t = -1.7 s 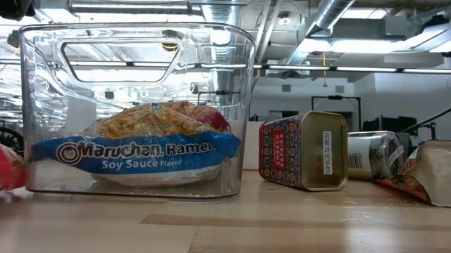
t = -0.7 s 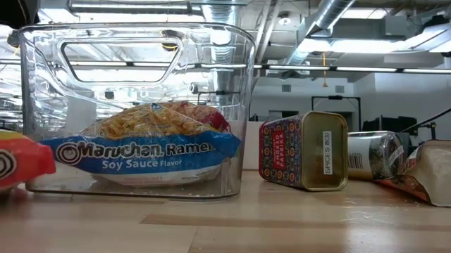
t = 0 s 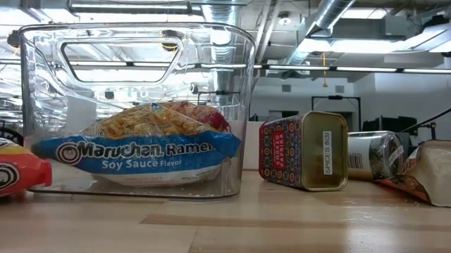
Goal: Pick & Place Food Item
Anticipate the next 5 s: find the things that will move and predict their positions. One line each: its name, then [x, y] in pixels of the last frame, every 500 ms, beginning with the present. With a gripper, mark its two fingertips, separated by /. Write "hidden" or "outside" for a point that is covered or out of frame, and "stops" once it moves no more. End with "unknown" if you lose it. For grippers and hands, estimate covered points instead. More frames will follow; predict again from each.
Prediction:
red chicken ramen packet: [14, 167] [13, 167] [13, 167] [12, 168] [12, 167] [9, 162] [4, 155] [5, 103] hidden hidden hidden

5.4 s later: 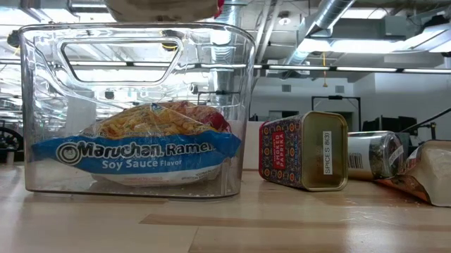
red chicken ramen packet: [163, 4] [162, 10] [161, 38] [140, 84] [138, 88] [137, 91] [134, 94] [132, 98] [130, 102] stops
robot's left gripper: outside outside [168, 24]/[168, 24] [157, 72]/[157, 72] [158, 77]/[157, 75] [173, 55]/[162, 33] [169, 64]/[168, 62] [167, 80]/[167, 80] outside outside outside

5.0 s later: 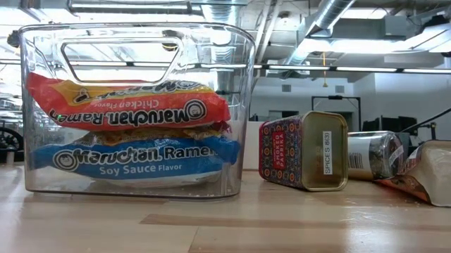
robot's right gripper: outside outside outside/[328, 2] [346, 70]/[369, 72] [355, 109]/[372, 111] [358, 142]/[384, 146] [359, 165]/[378, 167] [354, 165]/[372, 167] [359, 173]/[374, 174] [371, 174]/[371, 174] [366, 171]/[367, 171]

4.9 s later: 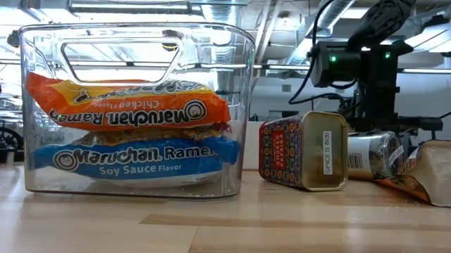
gold spoon: hidden hidden hidden [311, 41] [270, 9] [243, 5] [240, 5] [237, 5] [235, 8] [234, 12] [233, 13]
robot's left gripper: outside outside outside outside outside [236, 5]/outside [240, 5]/outside [242, 3]/outside [241, 7]/[241, 6] [241, 8]/[241, 8] [240, 11]/[240, 10]
robot's right gripper: [369, 172]/[370, 172] [376, 168]/[376, 168] [345, 110]/[345, 110] [307, 41]/[307, 41] [265, 5]/[265, 5] [245, 1]/[245, 1] [242, 2]/[242, 2] [238, 2]/[238, 2] outside outside outside/[241, 2]

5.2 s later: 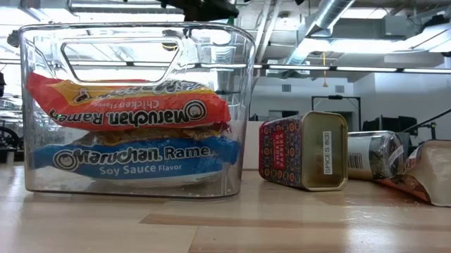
gold spoon: [233, 14] [241, 24] [249, 34] [256, 64] [263, 97] [264, 115] hidden hidden hidden hidden hidden
robot's left gripper: [238, 14]/[238, 13] [231, 27]/[231, 27] [224, 42]/[224, 42] [247, 70]/[247, 70] [251, 105]/[251, 105] [244, 127]/[244, 127] [248, 134]/[248, 133] [248, 144]/[248, 144] [248, 144]/[249, 144] [244, 148]/[246, 146] [242, 144]/[243, 144]

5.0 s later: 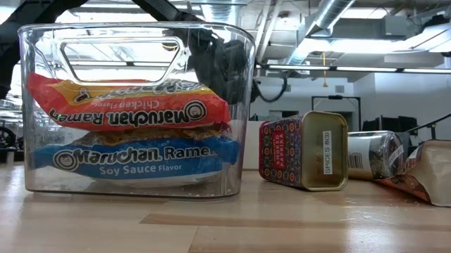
robot's left gripper: [242, 144]/[243, 144] [242, 136]/[242, 136] [254, 129]/[254, 129] [266, 118]/[266, 118] [268, 119]/[268, 119] [268, 122]/[268, 122] [270, 129]/[270, 129] [270, 128]/[270, 128] [245, 77]/[245, 76] [175, 95]/[176, 94] [187, 65]/[189, 61]

